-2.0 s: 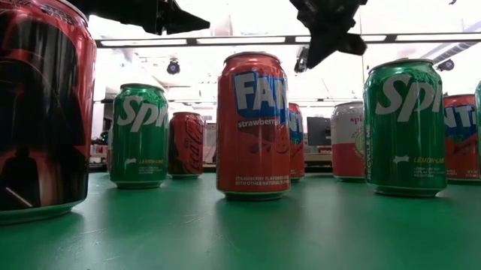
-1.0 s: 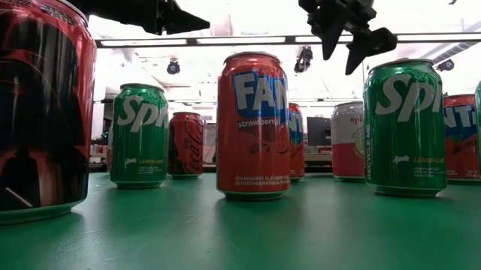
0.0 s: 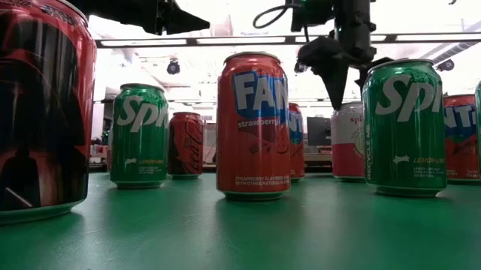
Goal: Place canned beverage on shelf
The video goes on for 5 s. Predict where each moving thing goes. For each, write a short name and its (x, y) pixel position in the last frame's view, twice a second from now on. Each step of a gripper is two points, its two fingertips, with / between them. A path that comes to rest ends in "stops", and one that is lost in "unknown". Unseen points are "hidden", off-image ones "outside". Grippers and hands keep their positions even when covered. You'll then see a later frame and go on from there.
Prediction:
pink and white Spindrift can: (353, 142) (350, 130) (346, 119) (323, 101) (315, 114) (310, 122) (308, 125) (305, 128) stops
robot's right gripper: (339, 109)/(366, 113) (340, 120)/(362, 122) (336, 87)/(358, 94) (310, 71)/(329, 79) (309, 95)/(325, 99) (298, 104)/(314, 106) (301, 108)/(317, 109) (297, 110)/(313, 112) (293, 110)/(313, 112) (289, 78)/(307, 85) (316, 70)/(322, 75)

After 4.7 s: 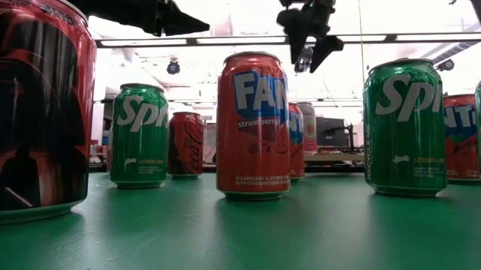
robot's left gripper: (207, 28)/(207, 28) (207, 28)/(207, 28) (207, 28)/(207, 28) (207, 28)/(207, 28) (207, 28)/(207, 28) (207, 28)/(207, 28) (206, 23)/(206, 23) (185, 7)/(185, 7) (161, 54)/(158, 51) (158, 81)/(143, 67) (156, 109)/(140, 99)
robot's right gripper: (296, 64)/(312, 72) (321, 95)/(321, 95) (311, 109)/(311, 109) (304, 110)/(304, 110) (302, 110)/(302, 110) (301, 97)/(301, 97) (298, 44)/(298, 44) (299, 24)/(299, 24) (298, 24)/(298, 24) (299, 25)/(299, 25) (301, 34)/(301, 34)

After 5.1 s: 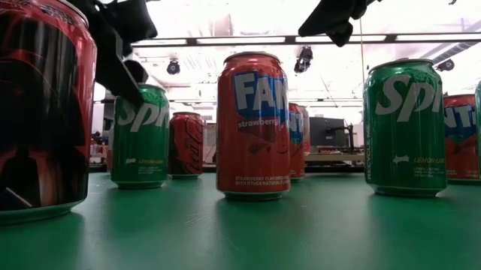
green Sprite can: (141, 136) (144, 124) (192, 25) (200, 22) (209, 20) (218, 17) (254, 13) (284, 23) (305, 56) (320, 74) (332, 93)
robot's left gripper: (157, 115)/(142, 107) (162, 103)/(147, 95) (201, 3)/outside outside (214, 2)/outside outside outside outside outside outside outside
robot's right gripper: (301, 34)/(301, 34) (297, 30)/(297, 31) (271, 23)/(271, 27) (237, 16)/(237, 39) (213, 20)/(214, 37) (221, 19)/(223, 36) (253, 6)/(254, 22) (286, 23)/(289, 38) (298, 58)/(307, 69) (312, 77)/(327, 85) (323, 98)/(339, 104)

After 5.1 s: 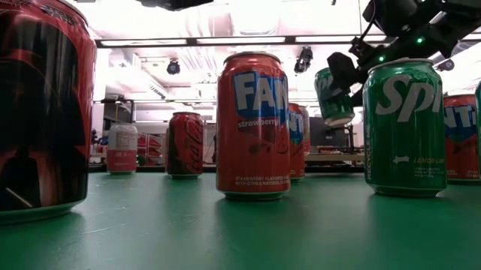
green Sprite can: (334, 97) (343, 107) (347, 110) (345, 112) (341, 115) (336, 120) (340, 119) (341, 119) (341, 121) (340, 124) (340, 128)
robot's left gripper: outside (211, 2)/outside (212, 4)/outside (212, 4)/outside (212, 4)/(200, 4) (204, 6)/(195, 7) outside stops
robot's right gripper: (323, 99)/(340, 105) (332, 110)/(350, 116) (334, 109)/(352, 115) (333, 115)/(352, 120) (329, 118)/(347, 121) (324, 124)/(343, 126) (327, 122)/(347, 126) (329, 122)/(349, 126) (331, 124)/(351, 126) (330, 126)/(351, 128) (327, 136)/(348, 138)

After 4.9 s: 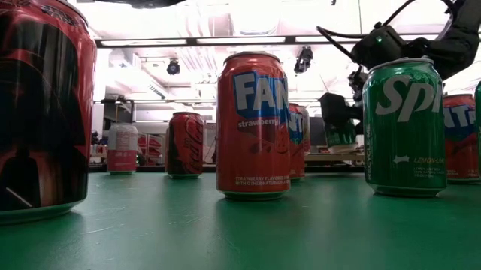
green Sprite can: (340, 127) (339, 132) (338, 137) (337, 143) (331, 141) (328, 141) (328, 141) (329, 141) (330, 141) (332, 141) (330, 115)
robot's right gripper: (327, 136)/(348, 138) (328, 136)/(352, 137) (328, 132)/(353, 134) (329, 130)/(352, 133) (324, 119)/(346, 127) (321, 95)/(342, 104) (320, 98)/(342, 102) (317, 121)/(341, 124) (318, 131)/(342, 132) (320, 141)/(343, 141) (324, 141)/(342, 140)

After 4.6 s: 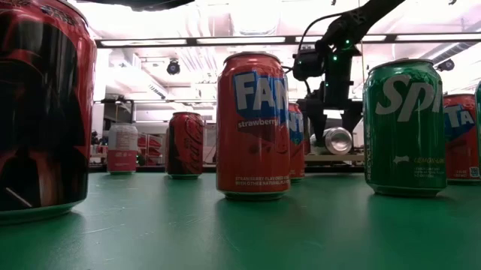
green Sprite can: (333, 141) (329, 108) (324, 76) (316, 42) (293, 5) (272, 1) (270, 3) (267, 5) (264, 8) (257, 12) (250, 17)
robot's left gripper: outside outside outside outside outside outside outside (262, 6)/outside (257, 6)/outside (243, 23)/(250, 18) (243, 22)/(250, 17)
robot's right gripper: (321, 141)/(343, 141) (325, 139)/(344, 138) (332, 83)/(351, 87) (308, 39)/(323, 51) outside/(297, 15) outside/(275, 6) outside/(272, 8) (261, 1)/(270, 14) outside/(273, 16) outside/(278, 1) outside/(258, 4)

